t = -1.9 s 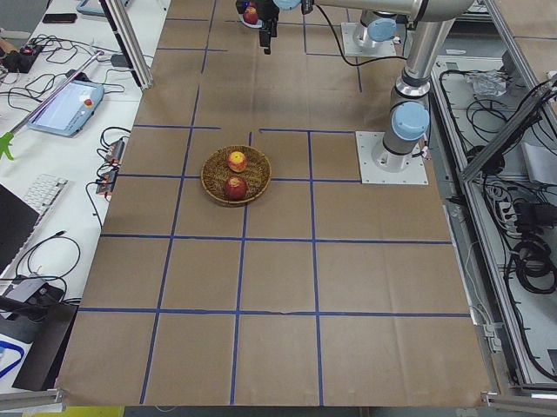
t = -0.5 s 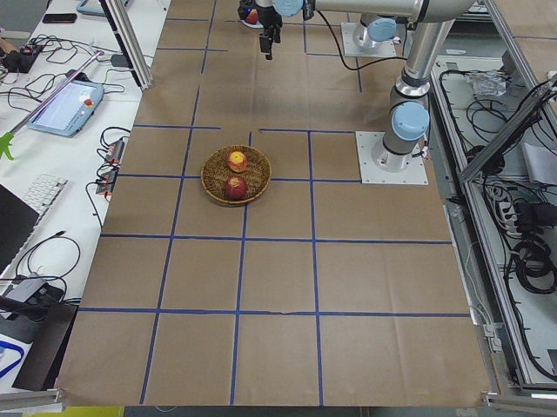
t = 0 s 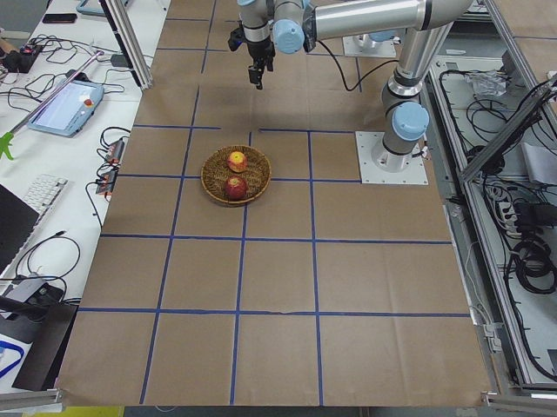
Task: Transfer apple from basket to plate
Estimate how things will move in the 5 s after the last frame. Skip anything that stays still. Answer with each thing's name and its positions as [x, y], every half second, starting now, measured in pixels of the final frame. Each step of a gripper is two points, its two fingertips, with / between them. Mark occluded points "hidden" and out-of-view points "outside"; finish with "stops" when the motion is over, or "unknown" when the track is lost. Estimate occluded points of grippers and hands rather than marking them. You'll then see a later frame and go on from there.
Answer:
red-yellow apple: [237, 161] [237, 161] [237, 161] [237, 161] [237, 162] [238, 156] [238, 136] [238, 116] [246, 96] [254, 75] [254, 75]
robot's left gripper: [262, 87]/[271, 70] [247, 125]/[260, 109] [236, 153]/[251, 137] [232, 165]/[247, 150] [234, 174]/[248, 158] [238, 172]/[246, 164] [236, 159]/[243, 152] [241, 119]/[247, 112] [257, 89]/[260, 82] [259, 81]/[261, 74] [257, 80]/[260, 74]

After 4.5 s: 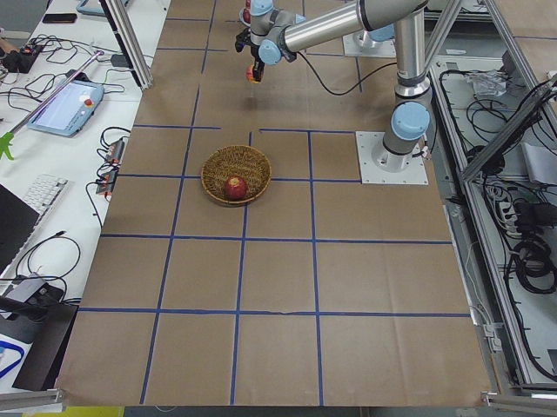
robot's left gripper: [259, 81]/[261, 74] [257, 80]/[260, 74] [257, 82]/[260, 75] [257, 83]/[261, 75] [255, 81]/[261, 68] [253, 78]/[260, 64] [260, 71]/[269, 57] [274, 64]/[283, 48] stops
robot's right gripper: [274, 2]/outside [274, 2]/outside [274, 2]/outside [274, 2]/outside [274, 2]/outside [274, 2]/outside [273, 3]/outside [265, 9]/outside [257, 39]/[257, 27] [255, 67]/[256, 54] [255, 81]/[255, 69]

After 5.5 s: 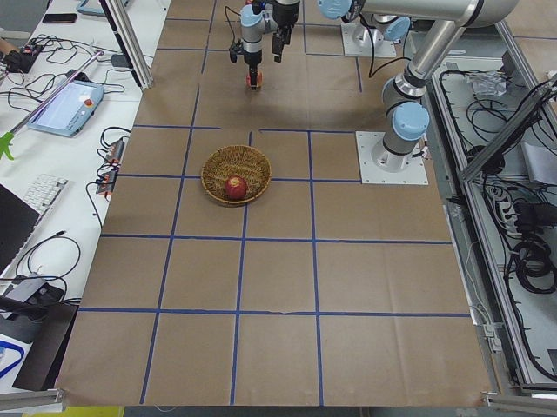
red-yellow apple: [254, 80] [252, 65] [249, 51] [248, 24] [248, 3] hidden hidden hidden hidden hidden hidden
robot's right gripper: [256, 90]/[256, 78] [256, 88]/[256, 79] [251, 76]/[252, 68] [249, 33]/[250, 26] [253, 3]/outside outside [260, 4]/outside [259, 6]/[258, 0] [257, 0]/outside outside outside

